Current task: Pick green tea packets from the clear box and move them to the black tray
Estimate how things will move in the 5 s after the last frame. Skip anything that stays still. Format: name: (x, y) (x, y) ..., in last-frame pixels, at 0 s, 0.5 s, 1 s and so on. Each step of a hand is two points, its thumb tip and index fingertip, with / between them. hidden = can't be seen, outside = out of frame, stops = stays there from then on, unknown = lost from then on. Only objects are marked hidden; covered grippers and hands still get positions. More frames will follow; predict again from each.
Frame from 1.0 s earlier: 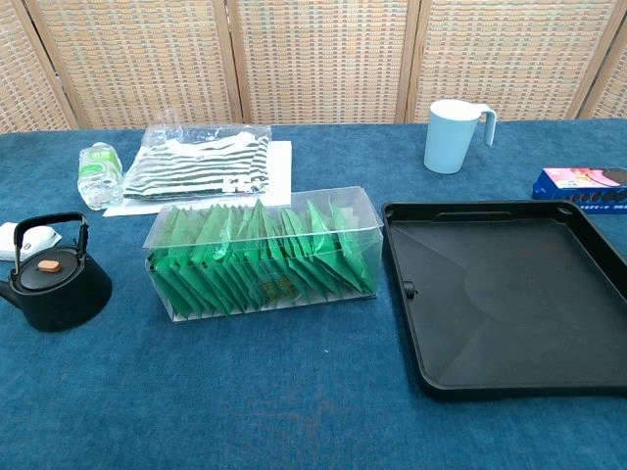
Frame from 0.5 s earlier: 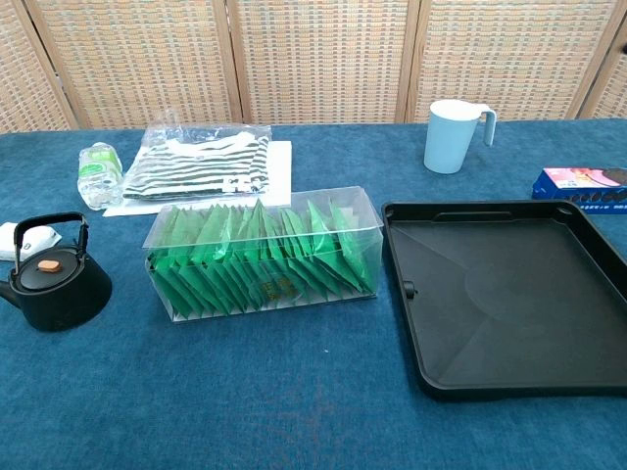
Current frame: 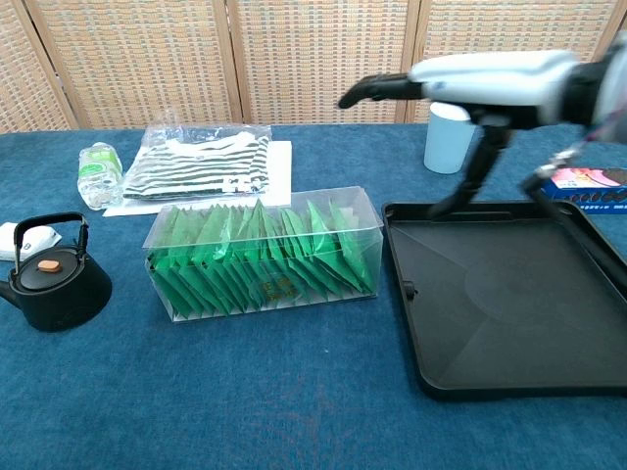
clear plastic box lid: (263, 217) (263, 217) (261, 212) (258, 198) (252, 158) (257, 164) stops
five-fingered robot hand: (430, 213)/(340, 105) (328, 242)/(247, 147) (312, 239)/(247, 168) (291, 211)/(256, 183) (265, 134)/(239, 109) (265, 137)/(242, 101) (262, 176)/(219, 144) (276, 223)/(227, 205) (273, 235)/(228, 220) (271, 244)/(229, 230) (283, 247)/(244, 233)

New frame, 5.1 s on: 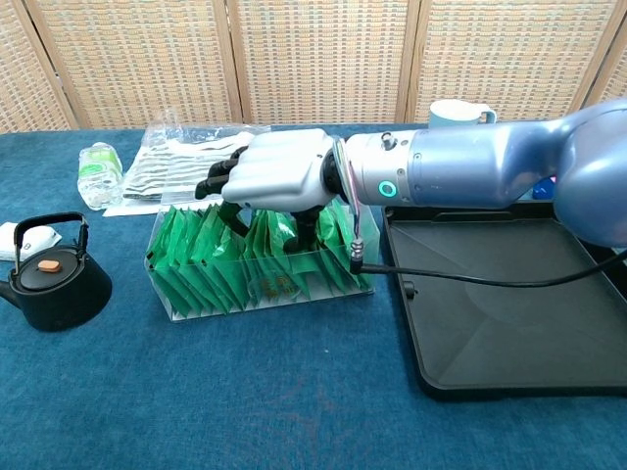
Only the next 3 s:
bunch of green tea packets: (269, 255) (272, 251) (262, 239) (257, 174) (351, 112) (487, 168) (545, 219)
five-fingered robot hand: (285, 248)/(247, 234) (277, 242)/(265, 236) (262, 225)/(249, 218) (264, 153)/(249, 141) (367, 89)/(354, 75) (515, 144)/(504, 133) (583, 201)/(567, 189)

